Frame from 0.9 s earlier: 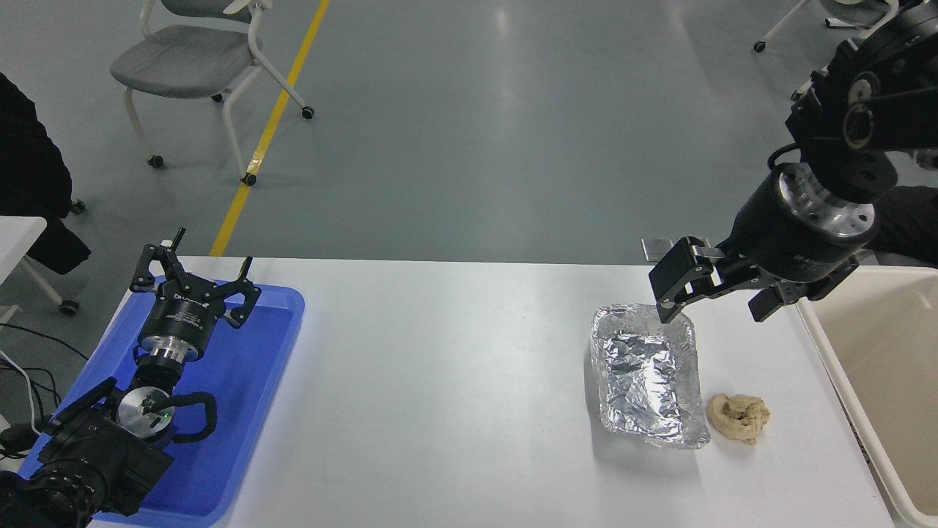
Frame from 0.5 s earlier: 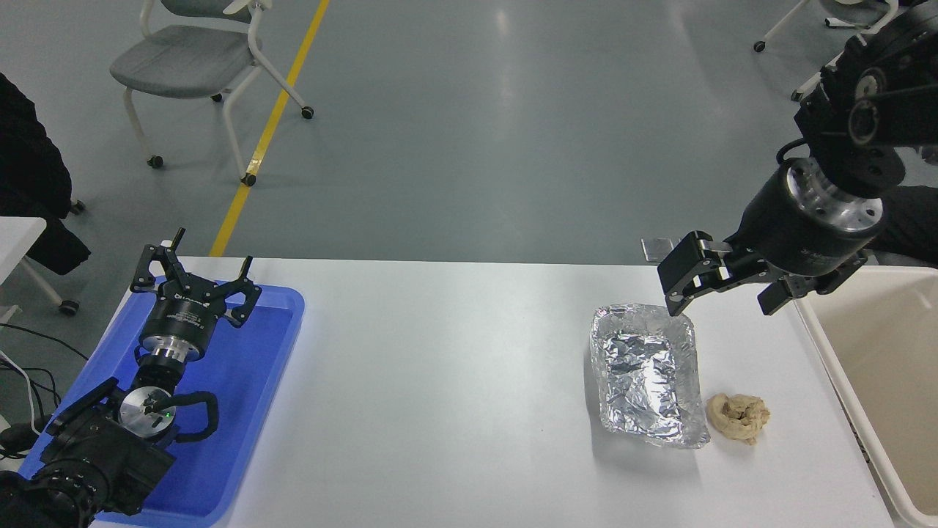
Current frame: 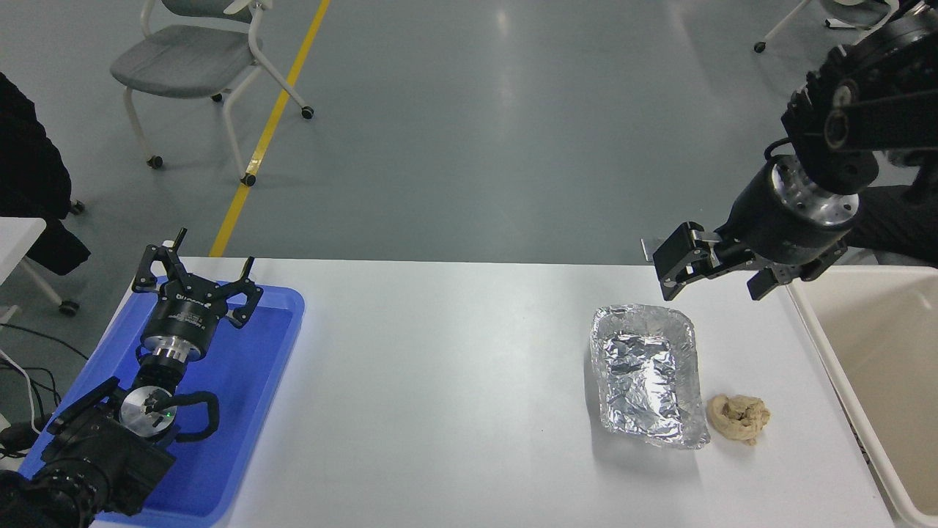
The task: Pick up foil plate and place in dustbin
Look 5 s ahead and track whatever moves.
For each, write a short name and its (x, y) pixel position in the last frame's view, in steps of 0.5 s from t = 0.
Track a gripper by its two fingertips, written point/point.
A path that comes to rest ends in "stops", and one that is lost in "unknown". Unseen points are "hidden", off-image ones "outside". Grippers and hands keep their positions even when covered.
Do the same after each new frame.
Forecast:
crinkled foil tray: (646, 375) (646, 375) (646, 375) (646, 375) (648, 371) (657, 343) (676, 284) (717, 242) (830, 242) (933, 287) (927, 351)
robot's right gripper: (676, 294)/(755, 294) (677, 309)/(744, 308) (670, 345)/(729, 345) (674, 372)/(701, 373) (689, 372)/(689, 372) (705, 331)/(705, 331) (719, 250)/(719, 250) (744, 213)/(744, 213) (908, 210)/(908, 210) outside outside

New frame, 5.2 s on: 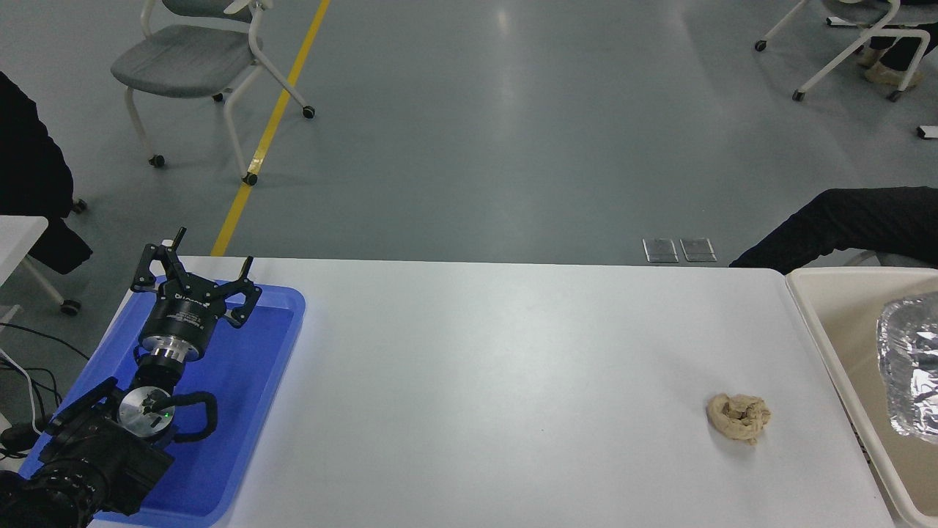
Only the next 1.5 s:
crinkled foil tray: (919, 367) (896, 399) hidden hidden
robot's right gripper: outside outside (884, 319)/outside (773, 300)/(841, 293)

